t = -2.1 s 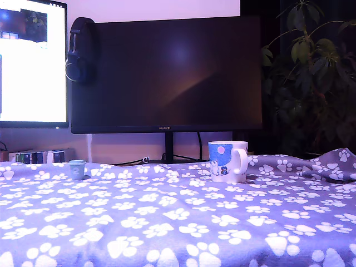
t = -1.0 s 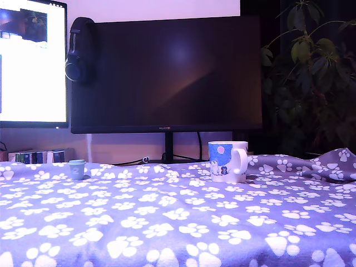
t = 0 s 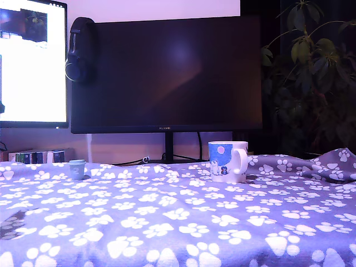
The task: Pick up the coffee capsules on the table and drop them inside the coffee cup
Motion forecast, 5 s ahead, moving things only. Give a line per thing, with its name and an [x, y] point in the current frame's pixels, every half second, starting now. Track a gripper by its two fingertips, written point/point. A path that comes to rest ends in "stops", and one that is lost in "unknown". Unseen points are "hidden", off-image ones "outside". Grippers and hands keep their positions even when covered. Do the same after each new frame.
gripper: outside/[0, 106] outside/[20, 115] outside/[30, 127] [12, 143]/[49, 138] [31, 154]/[65, 151] [46, 160]/[77, 157] [52, 167]/[82, 164] [60, 173]/[88, 170] [65, 176]/[92, 174] [73, 176]/[85, 176] [80, 174]/[88, 173]

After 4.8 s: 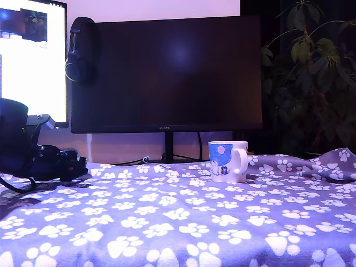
light blue coffee capsule: hidden [81, 165] [83, 150] [113, 139] [150, 130] [153, 129] [173, 113] [190, 99] [205, 104] [214, 124] [219, 134]
gripper: [77, 174]/[85, 173] [80, 177]/[88, 176] [82, 153]/[90, 152] [106, 143]/[114, 142] [147, 137]/[155, 135] [153, 137]/[161, 135] [176, 118]/[184, 115] [187, 105]/[196, 102] [205, 114]/[214, 111] [213, 130]/[221, 128] [221, 139]/[230, 137]

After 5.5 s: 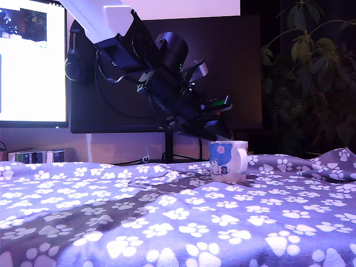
dark blue coffee capsule: hidden hidden hidden hidden hidden hidden [181, 188] [193, 185] [204, 181] stops
gripper: [218, 140]/[232, 137] [218, 140]/[233, 137] [223, 138]/[224, 138] [210, 104]/[210, 104] [165, 116]/[165, 116] [113, 123]/[113, 123] [88, 142]/[88, 142] [103, 132]/[103, 132] [132, 148]/[132, 148] [155, 144]/[157, 143] [151, 131]/[168, 127]

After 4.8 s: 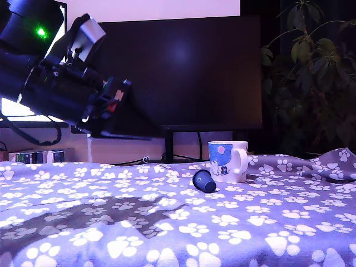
gripper: [151, 135]/[164, 132] [152, 126]/[176, 122] [158, 142]/[183, 141] [173, 140]/[198, 140] [188, 143]/[213, 143] [198, 162]/[223, 164] [199, 176]/[224, 180] [197, 174]/[221, 180] [195, 187]/[219, 196] [200, 184]/[213, 189] [201, 184]/[213, 189]

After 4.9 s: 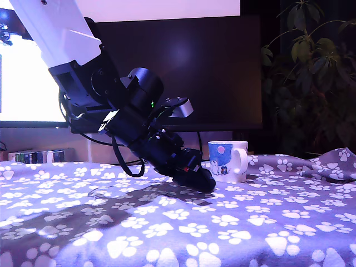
dark blue coffee capsule: [204, 180] [208, 164] [209, 128] [211, 118] [213, 108] [222, 91] [225, 132] [224, 132] hidden hidden hidden
gripper: [200, 184]/[213, 189] [204, 175]/[216, 179] [205, 134]/[217, 134] [205, 132]/[217, 131] [207, 115]/[220, 112] [222, 96]/[236, 92] [218, 137]/[232, 135] [217, 138]/[231, 136] [213, 139]/[234, 136] [214, 140]/[236, 135] [200, 77]/[222, 69]

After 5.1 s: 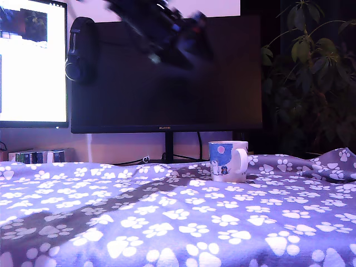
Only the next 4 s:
gripper: [192, 70]/[214, 62] [149, 77]/[166, 71] [116, 51]/[117, 51] [81, 69]/[81, 69] [63, 64]/[63, 64] [20, 70]/[20, 70] outside outside outside

